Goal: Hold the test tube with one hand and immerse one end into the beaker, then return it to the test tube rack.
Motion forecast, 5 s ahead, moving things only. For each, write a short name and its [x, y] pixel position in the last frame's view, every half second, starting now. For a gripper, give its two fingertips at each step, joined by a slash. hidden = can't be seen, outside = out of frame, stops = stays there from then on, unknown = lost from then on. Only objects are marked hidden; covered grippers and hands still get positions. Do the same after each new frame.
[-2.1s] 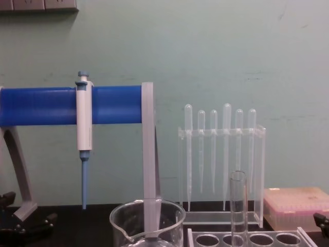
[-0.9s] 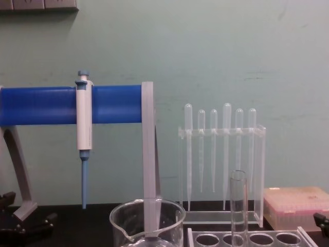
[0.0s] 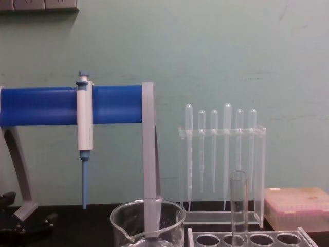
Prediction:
glass test tube: [240, 235] [240, 235] [240, 235] [240, 235] [240, 233] [244, 220] [246, 189] [246, 174] [247, 178] stops
robot's right gripper: outside outside/[277, 223] [212, 240]/[249, 193] [207, 225]/[242, 187] [220, 215]/[237, 197] [227, 189]/[237, 180] [231, 152]/[241, 147] [229, 140]/[238, 136] [228, 147]/[237, 142] stops

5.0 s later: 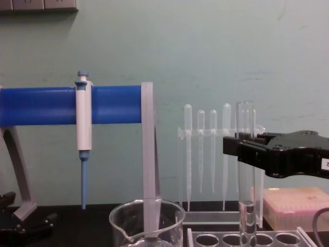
glass test tube: [247, 179] [247, 179] [247, 179] [247, 179] [247, 179] [247, 179] [246, 179] [245, 179] [211, 141] [163, 133] [150, 171]
robot's right gripper: [229, 147]/[238, 142] [229, 147]/[238, 142] [229, 147]/[238, 142] [229, 147]/[238, 142] [229, 147]/[238, 142] [229, 147]/[238, 142] [229, 147]/[238, 142] [227, 146]/[236, 142] [193, 99]/[202, 96] [145, 95]/[155, 93] [134, 141]/[144, 137]

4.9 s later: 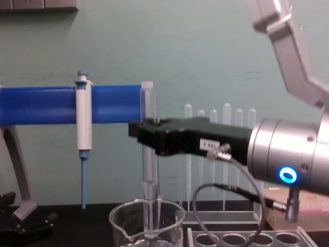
glass test tube: [150, 164] [150, 198] [151, 207] stops
robot's right gripper: [134, 130]/[144, 126] [135, 168]/[145, 164] [136, 177]/[146, 173] stops

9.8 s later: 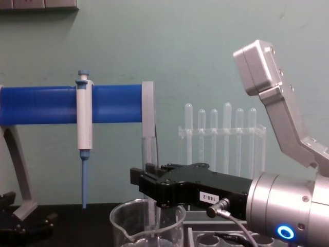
glass test tube: [151, 205] [151, 205] [151, 205] [151, 205] [151, 205] [151, 205] [150, 205] [150, 205] [149, 199] [143, 158] [170, 116]
robot's right gripper: [136, 176]/[146, 171] [136, 176]/[146, 171] [136, 176]/[146, 171] [136, 176]/[146, 171] [136, 176]/[146, 171] [136, 176]/[146, 171] [136, 176]/[146, 171] [136, 176]/[146, 171] [132, 171]/[142, 167] [125, 119]/[136, 116] [148, 76]/[159, 73]

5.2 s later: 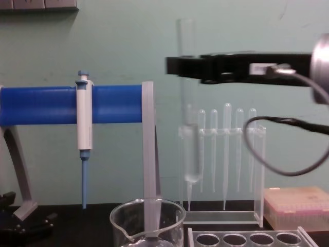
glass test tube: [189, 101] [238, 122] [239, 156] [239, 174] [240, 186] [238, 199] [238, 212] [235, 219] [229, 222] stops
robot's right gripper: [178, 66]/[188, 64] [230, 94]/[239, 91] [221, 123]/[231, 119] [223, 141]/[233, 137] [223, 153]/[233, 149] [221, 171]/[231, 167] [222, 186]/[232, 181] [217, 197]/[231, 190] [234, 216]/[268, 196] outside outside

